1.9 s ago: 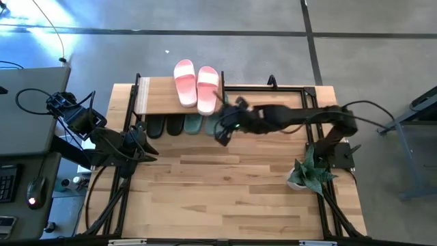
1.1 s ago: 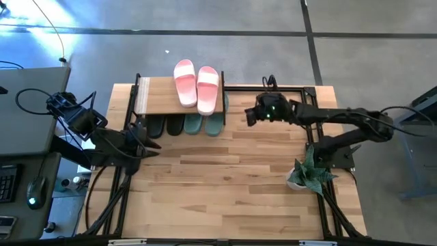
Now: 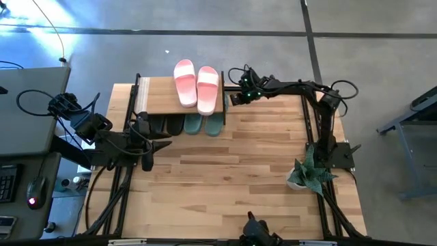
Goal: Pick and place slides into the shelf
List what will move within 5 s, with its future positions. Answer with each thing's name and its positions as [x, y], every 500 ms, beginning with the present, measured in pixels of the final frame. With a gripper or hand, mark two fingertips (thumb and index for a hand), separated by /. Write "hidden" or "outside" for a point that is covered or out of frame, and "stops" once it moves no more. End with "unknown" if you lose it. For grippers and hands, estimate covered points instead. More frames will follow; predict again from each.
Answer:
robot's left gripper: [172, 137]/[173, 142] [172, 137]/[173, 142] [172, 137]/[173, 142] [172, 137]/[173, 142] [172, 137]/[173, 142] [172, 133]/[173, 138] [169, 97]/[172, 101] [175, 84]/[178, 88] [175, 72]/[178, 76] [177, 67]/[179, 70] [178, 68]/[180, 73]
robot's right gripper: [234, 102]/[234, 102] [228, 104]/[228, 104] [226, 103]/[226, 103] [224, 101]/[224, 101] [224, 102]/[224, 102] [226, 98]/[226, 98] [235, 91]/[235, 91] [239, 80]/[239, 80] stops

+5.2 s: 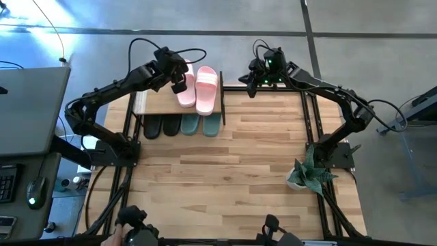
pink slide with white strap: [184, 83] [184, 83] [184, 84] [184, 84] [184, 84] [183, 85] [180, 92] [182, 92] stops
human hand: [124, 237]/[119, 224] [130, 235]/[126, 220] [134, 234]/[130, 220] [138, 234]/[133, 221] [141, 234]/[137, 221] [137, 238]/[131, 228] [139, 243]/[131, 238] [140, 242]/[133, 236] [141, 242]/[134, 235] [142, 241]/[135, 234] outside
robot's left gripper: [176, 63]/[180, 70] [181, 66]/[183, 75] [184, 69]/[186, 79] [181, 69]/[183, 78] [184, 70]/[185, 75] [182, 74]/[182, 75] [182, 80]/[182, 80] [185, 81]/[185, 81] [184, 84]/[184, 84] [184, 82]/[184, 86] [184, 81]/[183, 90]

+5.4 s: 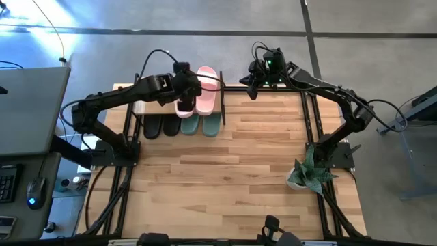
robot's left gripper: [191, 78]/[191, 89] [204, 81]/[203, 90] [206, 79]/[205, 86] [205, 82]/[205, 83] [202, 82]/[202, 82] [202, 82]/[202, 82] [203, 82]/[203, 82] [200, 82]/[200, 82] [201, 82]/[201, 85] stops

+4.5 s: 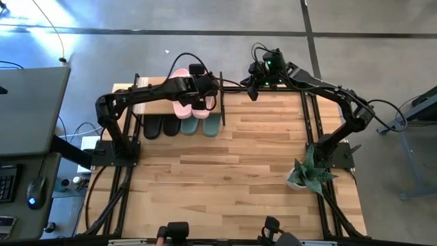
robot's left gripper: [202, 80]/[202, 85] [201, 79]/[202, 86] [191, 73]/[194, 83] [171, 81]/[173, 83] [159, 85]/[159, 85] [165, 88]/[165, 88] [171, 85]/[171, 85] [173, 84]/[173, 84] [172, 85]/[172, 85] [167, 79]/[169, 80] [178, 71]/[179, 71]
robot's right gripper: [240, 83]/[240, 83] [240, 83]/[240, 83] [239, 83]/[239, 83] [232, 78]/[232, 78] [229, 80]/[229, 80] [229, 81]/[229, 81] [230, 83]/[230, 83] [230, 82]/[230, 82] [230, 83]/[230, 83] [230, 82]/[230, 82] [246, 75]/[246, 75]

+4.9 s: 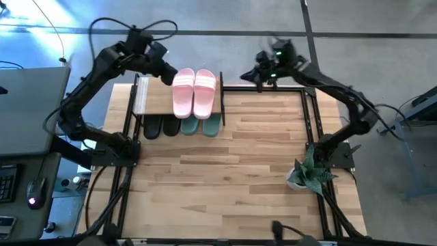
robot's left gripper: [177, 72]/[177, 73] [184, 91]/[184, 92] [169, 108]/[169, 108] [147, 105]/[147, 106] [149, 110]/[149, 110] [149, 118]/[149, 118] [151, 122]/[151, 122] [157, 125]/[157, 125] [160, 126]/[160, 126] [166, 130]/[166, 130] [171, 135]/[171, 135]
robot's right gripper: [239, 78]/[239, 78] [271, 94]/[271, 94] [284, 105]/[284, 105] [297, 100]/[297, 100] [300, 107]/[300, 107] [290, 118]/[290, 118] [287, 124]/[287, 124] [284, 127]/[284, 127] [283, 128]/[283, 128] [281, 130]/[281, 130] [271, 140]/[271, 140]

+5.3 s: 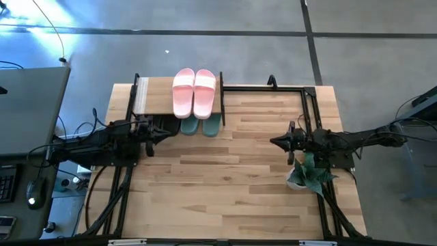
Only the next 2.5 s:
human hand: outside outside outside outside [43, 202]/[38, 194] [50, 192]/[45, 184]

